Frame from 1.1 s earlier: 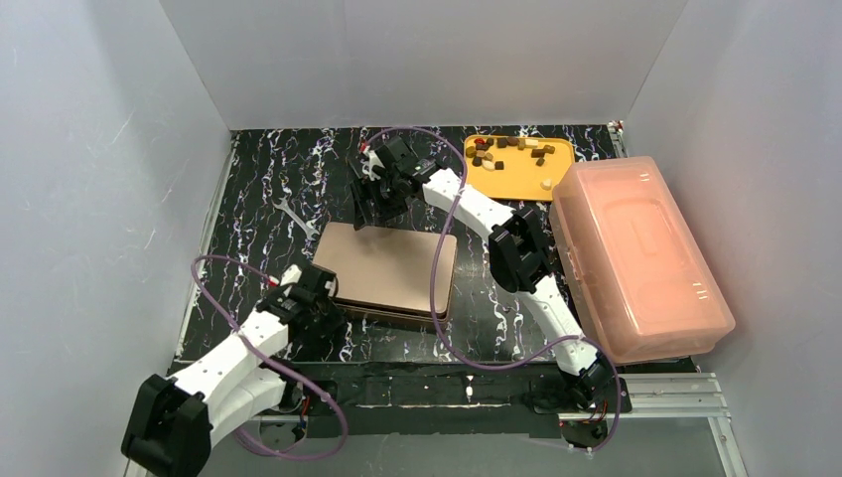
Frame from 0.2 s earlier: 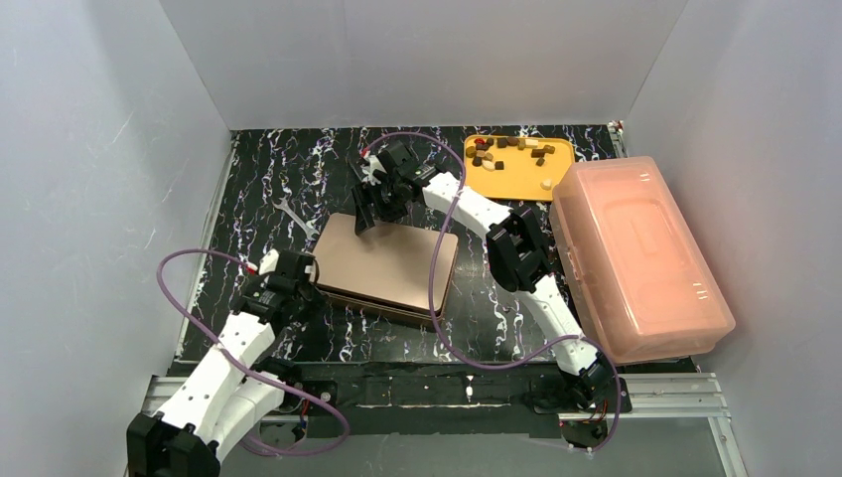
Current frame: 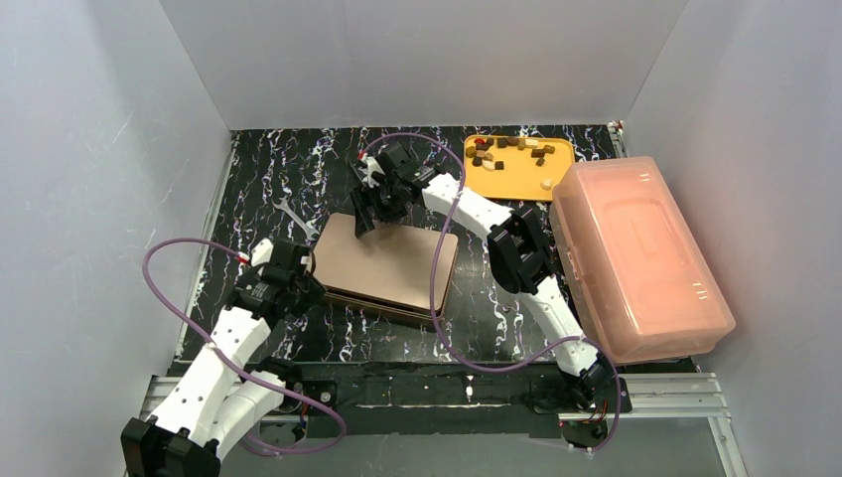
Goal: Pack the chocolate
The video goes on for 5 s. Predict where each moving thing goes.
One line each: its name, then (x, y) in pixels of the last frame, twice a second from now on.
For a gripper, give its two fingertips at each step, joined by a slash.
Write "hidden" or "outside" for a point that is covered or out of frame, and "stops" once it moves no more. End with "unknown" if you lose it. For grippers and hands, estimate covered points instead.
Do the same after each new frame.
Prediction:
left gripper: (325, 293)/(314, 270) (329, 275)/(314, 266) (328, 270)/(318, 282) (326, 272)/(317, 284) (327, 271)/(318, 284) (328, 265)/(316, 278) (326, 239)/(311, 253) (326, 216)/(313, 230) (332, 218)/(319, 233) (337, 219)/(323, 235) (339, 220)/(326, 235)
right gripper: (359, 237)/(376, 227) (357, 238)/(375, 228) (359, 238)/(377, 229) (368, 226)/(384, 220) (386, 202)/(401, 198) (428, 207)/(444, 205) (443, 236)/(462, 235) (442, 249)/(463, 249) (440, 252)/(461, 254) (438, 256)/(458, 258) (436, 259)/(457, 262)

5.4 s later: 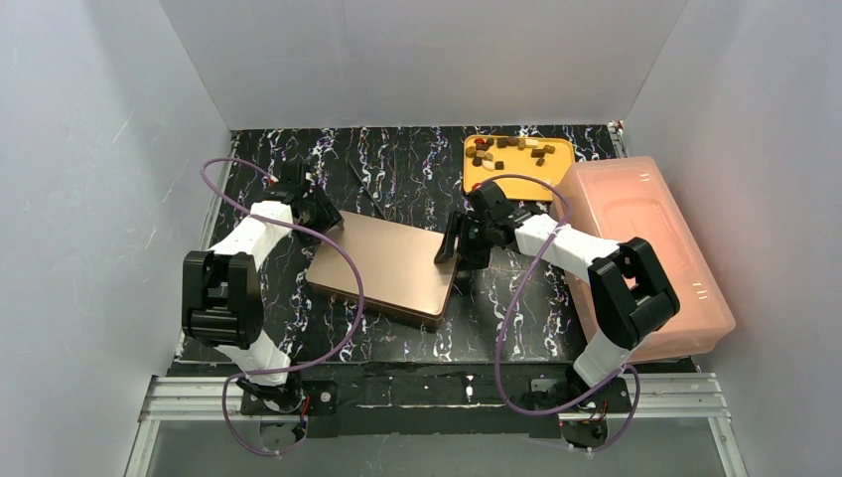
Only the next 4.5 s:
left gripper: (342, 220)/(328, 235) (345, 221)/(330, 236) (346, 225)/(329, 239) (346, 225)/(328, 240) (349, 226)/(331, 241) (350, 226)/(332, 240) (349, 225)/(332, 239) (348, 225)/(331, 238) (351, 216)/(335, 225) (360, 199)/(342, 200)
right gripper: (435, 262)/(455, 265) (435, 262)/(455, 266) (434, 264)/(454, 268) (432, 264)/(453, 268) (426, 292)/(449, 295) (429, 311)/(448, 309) (437, 300)/(455, 299) (451, 272)/(466, 278) (453, 242)/(469, 247) (458, 186)/(482, 192)

